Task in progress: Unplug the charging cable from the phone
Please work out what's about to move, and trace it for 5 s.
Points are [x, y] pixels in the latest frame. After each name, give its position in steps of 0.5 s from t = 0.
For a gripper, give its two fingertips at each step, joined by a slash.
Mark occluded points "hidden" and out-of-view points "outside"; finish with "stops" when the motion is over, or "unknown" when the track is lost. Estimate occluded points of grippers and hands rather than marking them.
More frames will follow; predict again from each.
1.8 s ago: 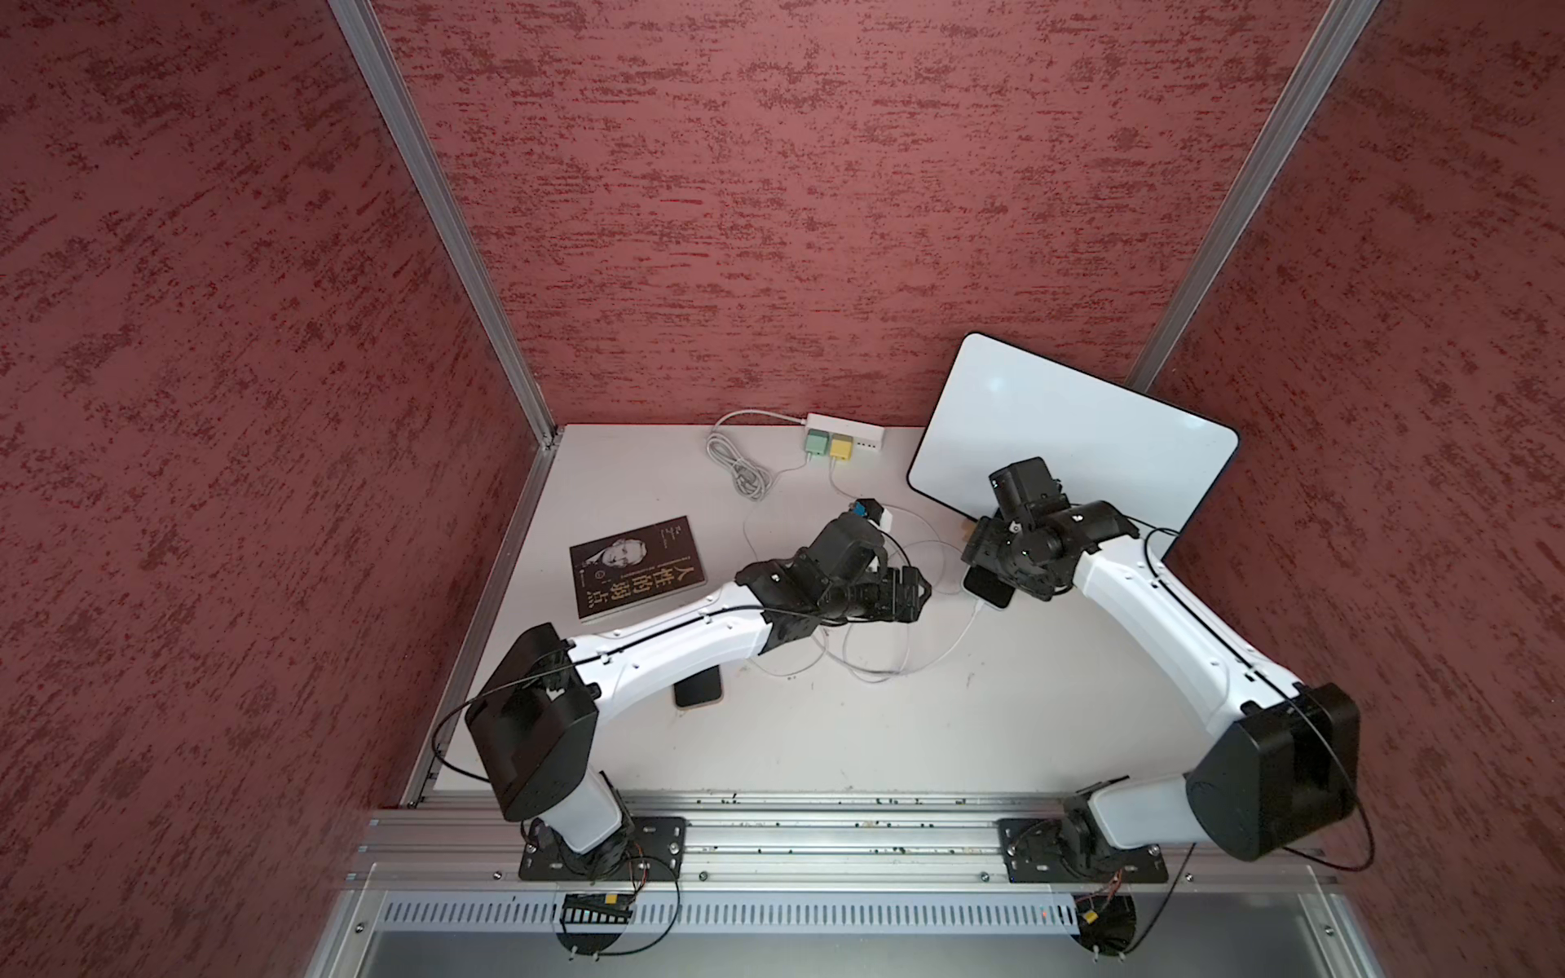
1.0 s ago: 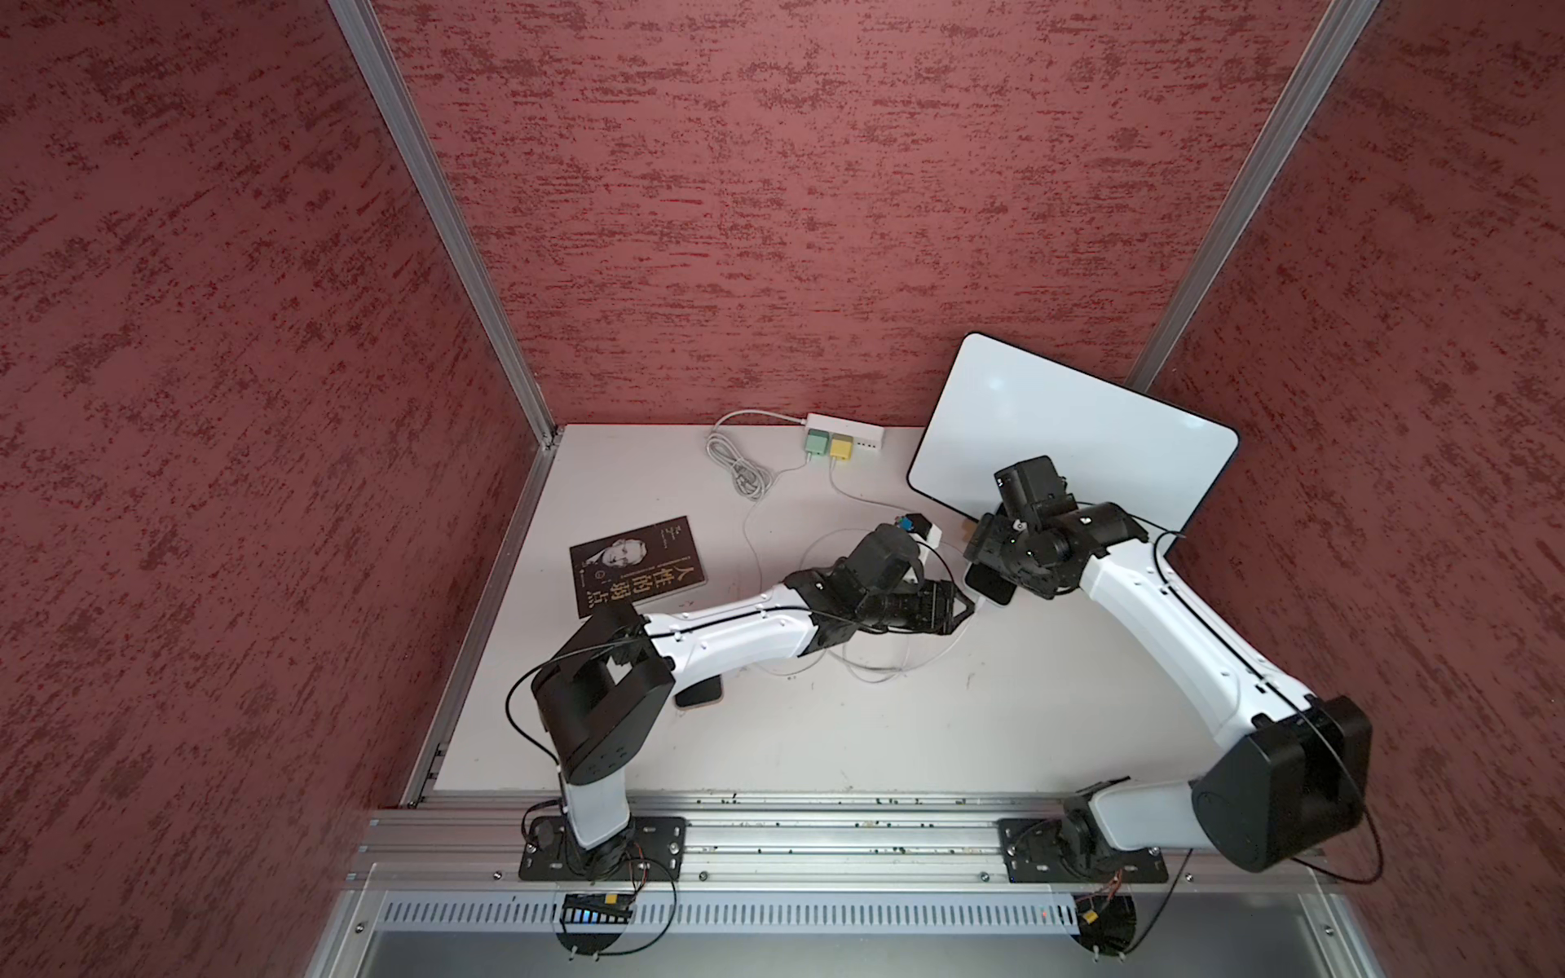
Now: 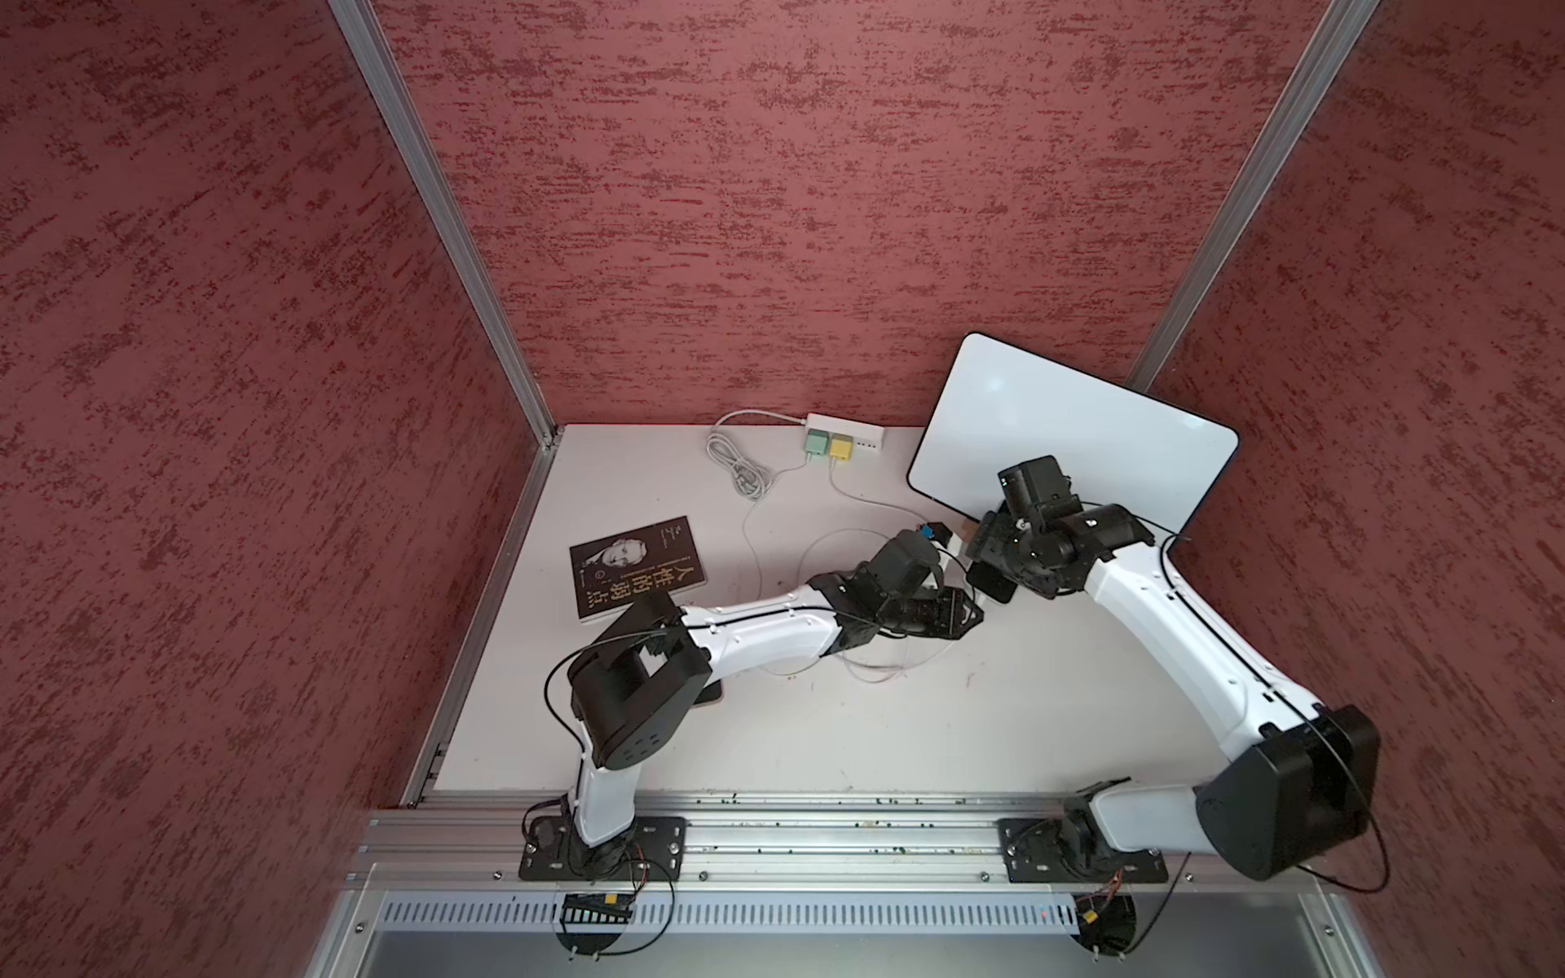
black phone with bluish edge: [1003, 560] [1001, 558] [1000, 557] [1000, 557] [1000, 557] [997, 555] [994, 553] [996, 549] [1002, 541] [1015, 563] [1024, 584]
robot's left gripper: [967, 615]/[984, 618] [973, 614]/[978, 615] [973, 613]/[977, 614] [972, 612]/[976, 613] [971, 612]/[975, 613] [967, 612]/[971, 612] [966, 612]/[970, 612] [962, 612]/[966, 613] [947, 610]/[951, 611] [935, 569]/[941, 569] [919, 568]/[953, 567]
robot's right gripper: [979, 545]/[1027, 571] [977, 543]/[1024, 569] [978, 543]/[1024, 569] [978, 542]/[1025, 568] [978, 541]/[1024, 568] [976, 537]/[1023, 564] [975, 538]/[1022, 564] [970, 534]/[1017, 559] [975, 523]/[1022, 548] [998, 544]/[1048, 570] [1002, 570]/[1052, 596]

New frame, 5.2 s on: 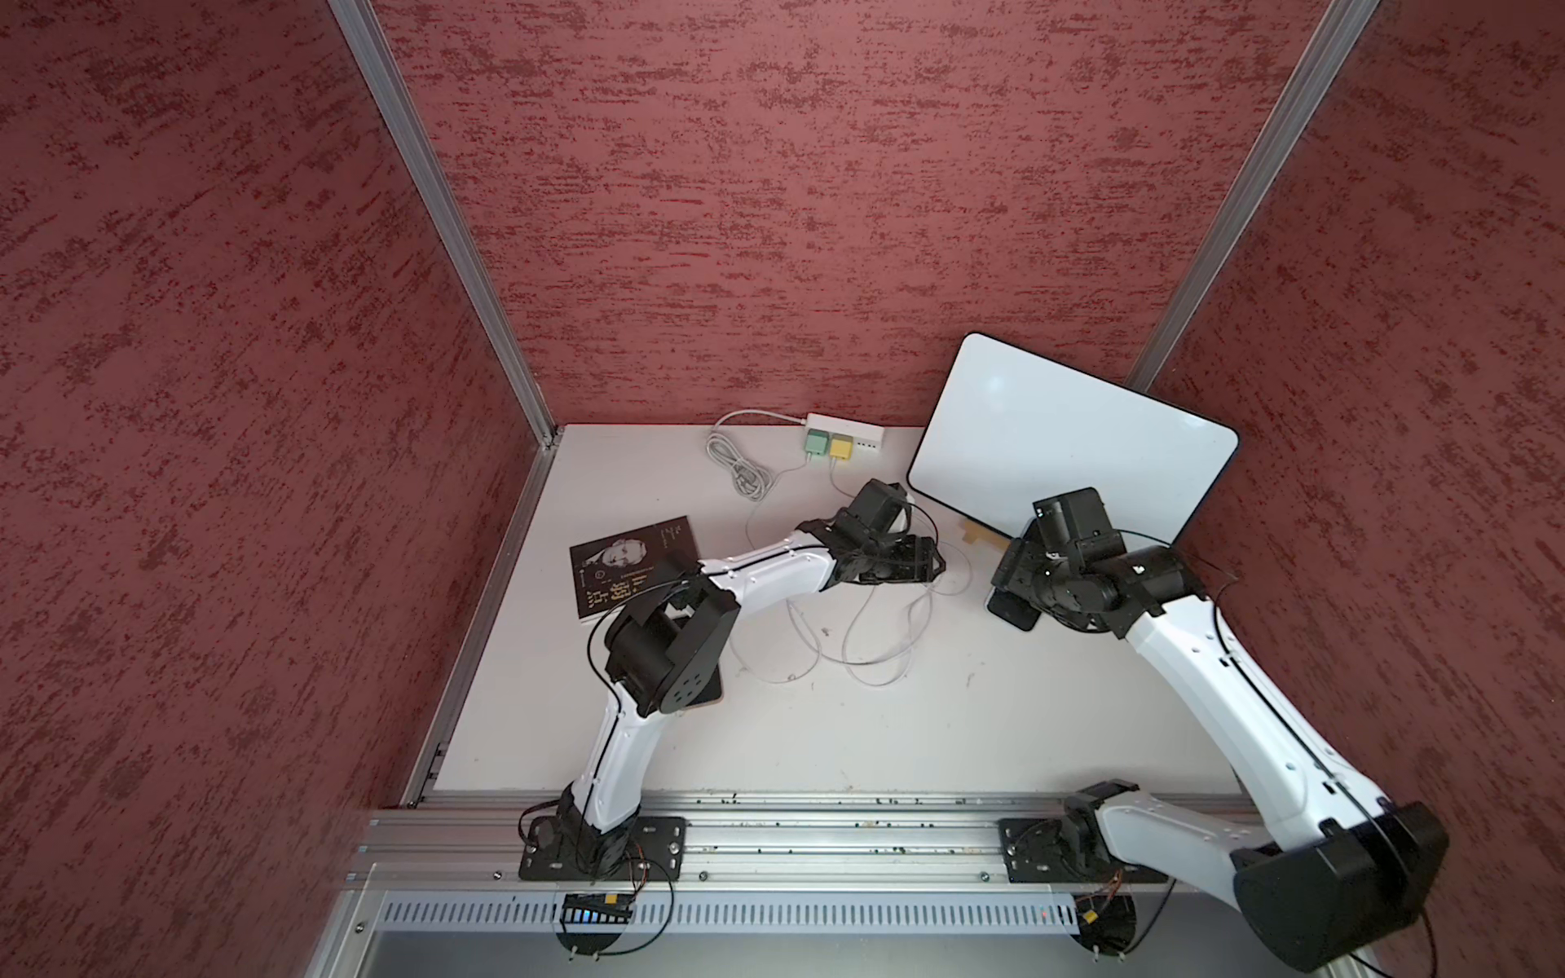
robot's left gripper: [907, 568]/[944, 566] [803, 611]/[843, 602] [741, 659]/[777, 642] [740, 664]/[774, 647] [749, 658]/[768, 647] [799, 620]/[805, 617] [815, 605]/[838, 597] [751, 633]/[779, 620] [772, 629]/[784, 622] [819, 608]/[820, 607] [807, 611]/[837, 600]

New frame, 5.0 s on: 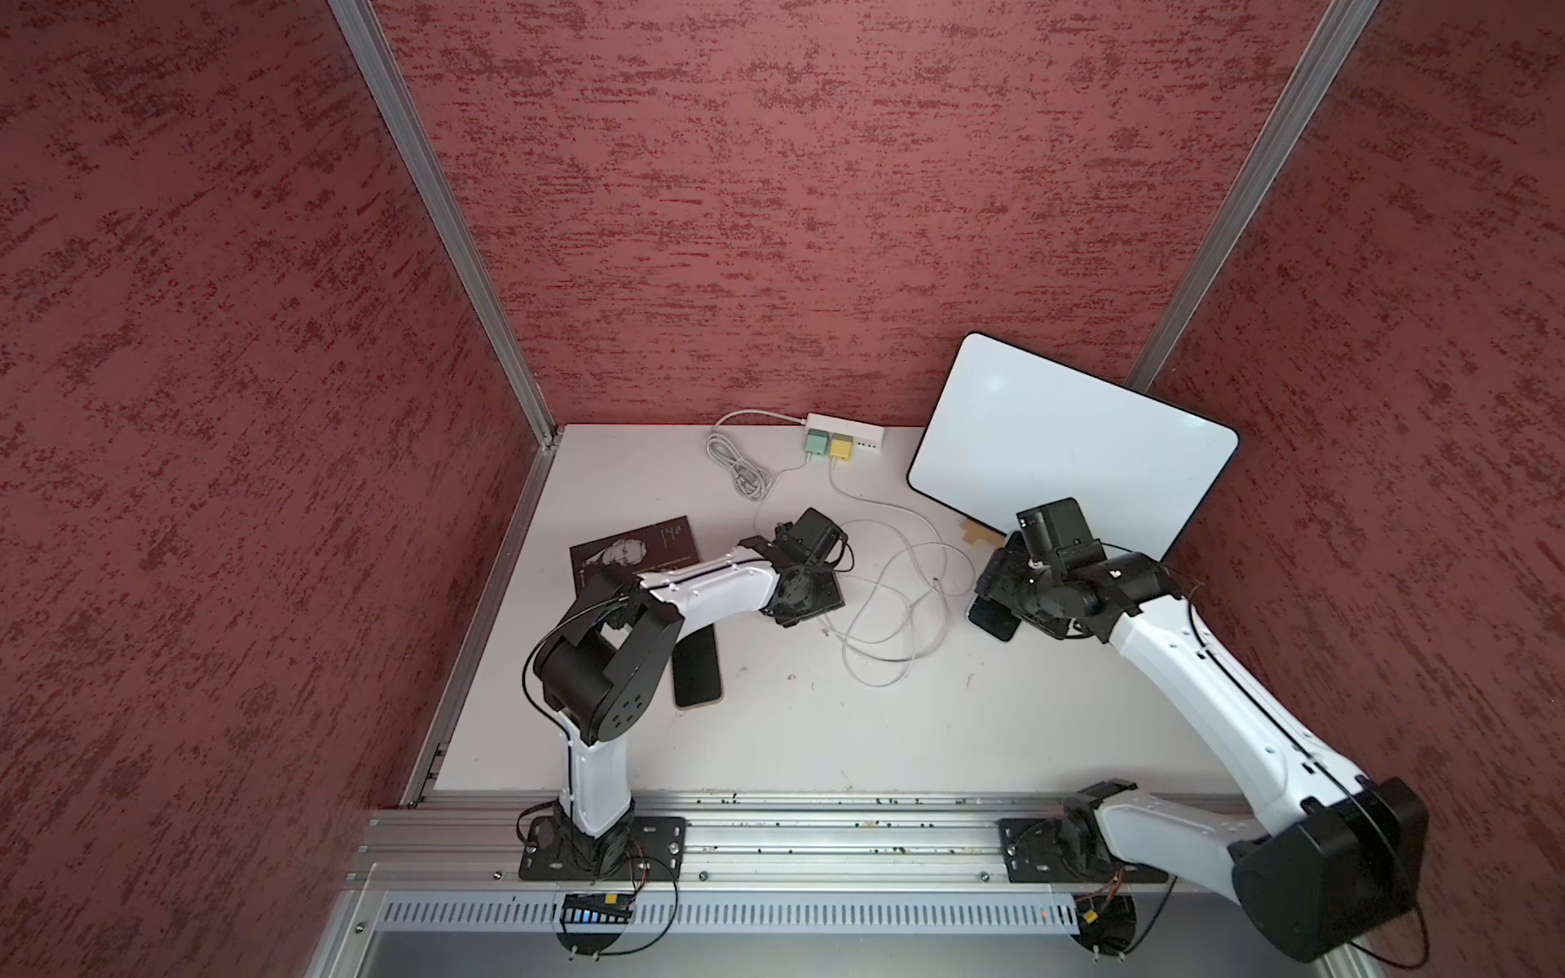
black phone with bluish edge: [1005, 597] [954, 594] [831, 611] [799, 626] [773, 638] stops
robot's left gripper: [807, 611]/[837, 600] [753, 611]/[798, 594] [655, 645]/[698, 615] [650, 659]/[692, 626] [655, 660]/[696, 627] [657, 659]/[698, 625] [656, 657]/[706, 617] [674, 607]/[727, 576] [632, 546]/[689, 525] [584, 553]/[644, 536] [599, 554]/[657, 544]
robot's right gripper: [981, 581]/[1028, 608] [927, 583]/[976, 600] [807, 611]/[855, 610] [754, 634]/[801, 626] [753, 648]/[799, 638] [754, 651]/[799, 641] [743, 618]/[796, 605] [827, 571]/[881, 565] [960, 539]/[1019, 545] [1022, 545]/[1089, 563] [1038, 563]/[1103, 585]

